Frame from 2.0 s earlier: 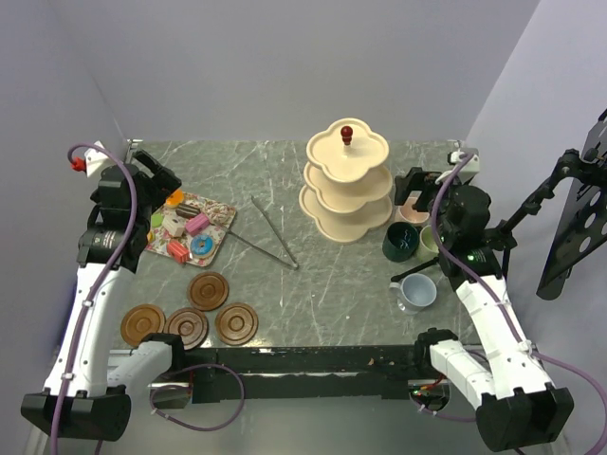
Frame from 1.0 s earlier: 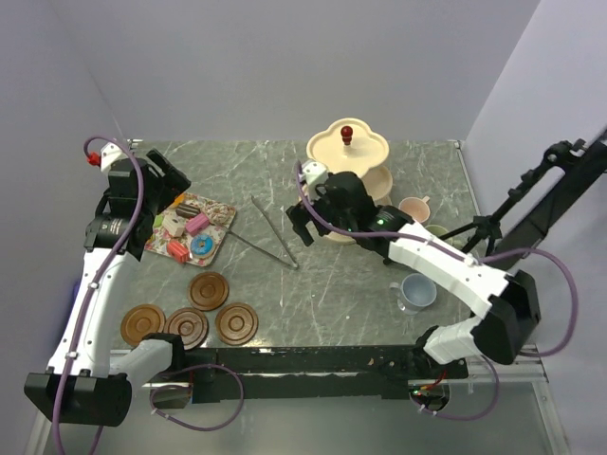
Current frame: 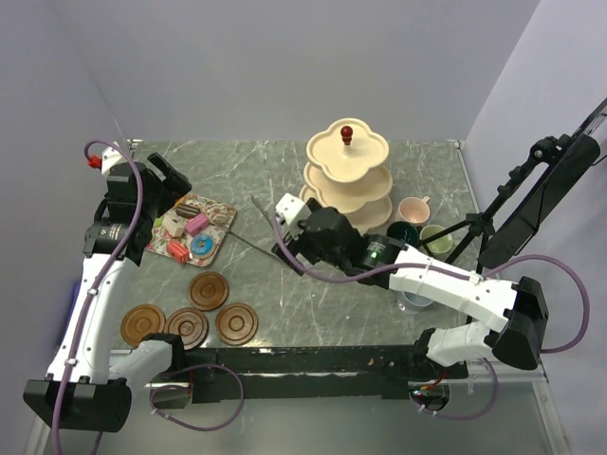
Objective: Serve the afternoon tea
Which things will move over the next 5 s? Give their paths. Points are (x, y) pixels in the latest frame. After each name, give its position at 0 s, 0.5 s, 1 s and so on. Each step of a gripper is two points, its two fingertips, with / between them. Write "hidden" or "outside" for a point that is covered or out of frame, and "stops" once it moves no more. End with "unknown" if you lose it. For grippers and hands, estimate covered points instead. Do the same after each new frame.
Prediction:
metal tongs: (266, 239) (266, 239) (266, 239) (266, 239) (266, 239) (266, 239) (263, 240) (261, 240) (257, 233) (254, 229) (251, 225)
robot's left gripper: (157, 201)/(184, 178) (156, 205)/(185, 183) (152, 206)/(185, 187) (136, 202)/(169, 180) (138, 205)/(169, 181) (152, 205)/(181, 182) (157, 206)/(186, 183) (158, 205)/(187, 183) (153, 208)/(182, 185) (154, 203)/(185, 183) (156, 199)/(188, 180)
robot's right gripper: (286, 253)/(308, 224) (261, 273)/(278, 240) (229, 285)/(241, 252) (251, 262)/(266, 235) (265, 262)/(280, 238) (275, 264)/(290, 241) (273, 262)/(286, 242) (275, 262)/(283, 251) (277, 252)/(283, 243) (274, 246)/(281, 236) (270, 237)/(277, 228)

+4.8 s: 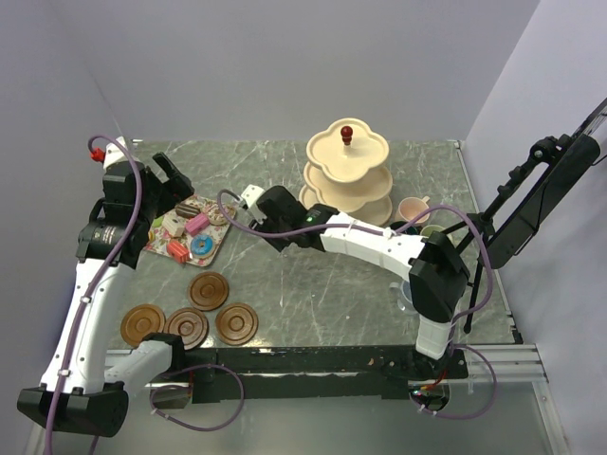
metal tongs: (252, 226) (250, 223) (247, 220) (243, 218) (239, 217) (240, 221) (247, 236) (250, 245) (250, 245) (252, 239) (254, 229)
robot's left gripper: (156, 199)/(187, 180) (157, 198)/(191, 182) (163, 198)/(196, 183) (164, 198)/(198, 183) (164, 198)/(197, 183) (163, 198)/(197, 183) (164, 203)/(198, 187) stops
robot's right gripper: (272, 240)/(280, 230) (268, 235)/(275, 226) (258, 227)/(266, 219) (249, 220)/(257, 211) (236, 217)/(243, 206) (233, 215)/(240, 205) (265, 255)/(273, 244) (267, 276)/(279, 260) (251, 268)/(269, 246) (258, 256)/(269, 244) (261, 238)/(271, 228)

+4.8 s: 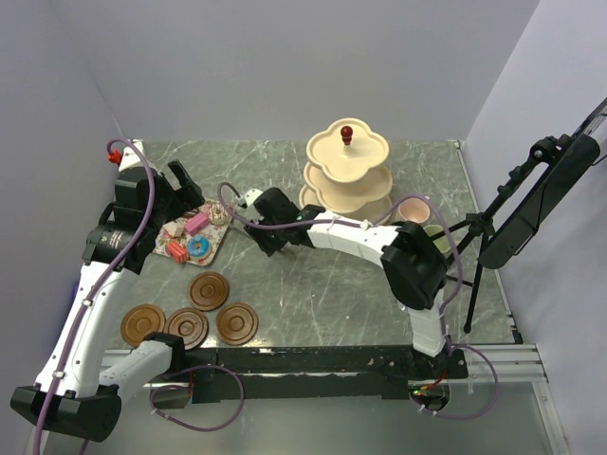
metal tongs: (256, 231) (252, 225) (248, 219) (246, 217) (244, 217) (243, 218) (242, 222) (242, 223) (242, 224) (251, 218) (281, 215)
robot's right gripper: (263, 248)/(272, 238) (258, 233)/(268, 223) (251, 226)/(261, 214) (248, 229)/(257, 215) (246, 230)/(256, 216) (244, 235)/(254, 220) (244, 236)/(255, 220) (244, 239)/(254, 223) (247, 237)/(256, 224) (257, 224)/(266, 212) (291, 229)/(301, 221)

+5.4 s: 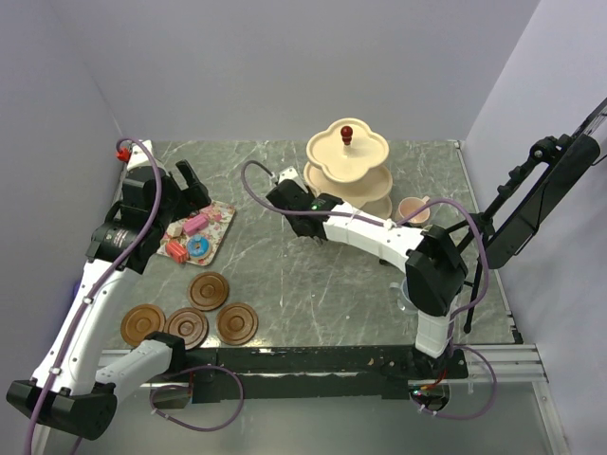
metal tongs: (304, 212) (311, 214) (314, 216) (309, 220) (302, 225) (276, 236) (249, 247) (236, 252) (232, 252) stops
cream donut with chocolate drizzle: hidden hidden hidden hidden (307, 195) (285, 198) (278, 199) stops
robot's left gripper: (171, 203)/(205, 189) (172, 203)/(207, 189) (174, 203)/(209, 190) (175, 203)/(209, 191) (177, 204)/(212, 192) (178, 207)/(213, 196) (165, 206)/(200, 191) (164, 205)/(199, 189) (161, 206)/(196, 189) stops
robot's right gripper: (306, 223)/(317, 216) (318, 227)/(329, 222) (317, 230)/(333, 223) (315, 232)/(333, 224) (302, 240)/(320, 230) (271, 253)/(286, 240) (245, 258)/(257, 242) (233, 268)/(243, 250) stops

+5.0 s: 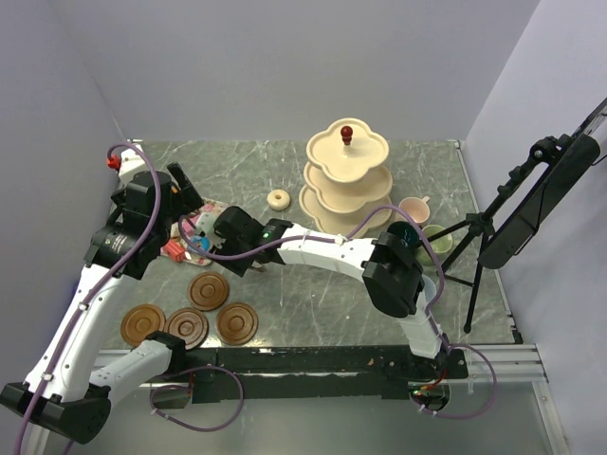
metal tongs: (229, 253) (229, 252) (254, 242) (310, 236) (320, 233) (328, 231) (333, 233) (332, 235) (330, 237) (320, 238) (307, 235)
blue iced donut: (198, 246) (200, 243) (225, 220) hidden hidden hidden hidden hidden hidden hidden (311, 195)
robot's right gripper: (232, 269)/(240, 252) (234, 266)/(240, 252) (249, 251)/(258, 239) (306, 249)/(317, 241) (317, 245)/(328, 239) (326, 238)/(337, 233) (337, 240)/(349, 235) (336, 243)/(354, 237) (331, 247)/(349, 240) (315, 249)/(331, 241) (303, 250)/(318, 241)

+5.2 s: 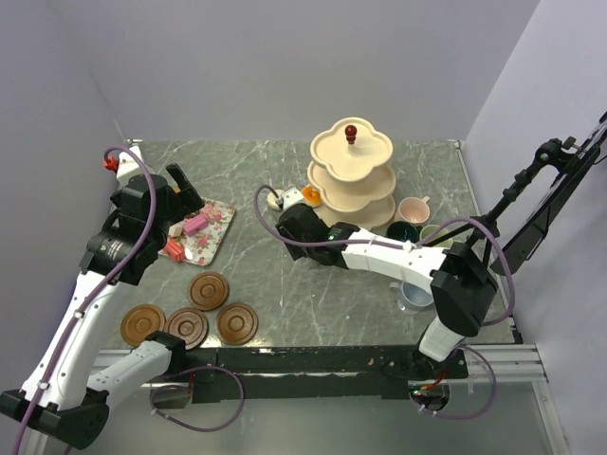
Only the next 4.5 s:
metal tongs: (302, 233) (307, 238) (312, 242) (310, 233) (307, 222) (304, 215) (299, 212) (293, 211) stops
robot's right gripper: (294, 245)/(310, 236) (296, 245)/(310, 237) (309, 251)/(324, 244) (297, 234)/(311, 227) (304, 230)/(317, 225) (302, 229)/(316, 223) (291, 222)/(306, 214) (286, 226)/(302, 216) (289, 227)/(305, 216) (291, 230)/(304, 221)

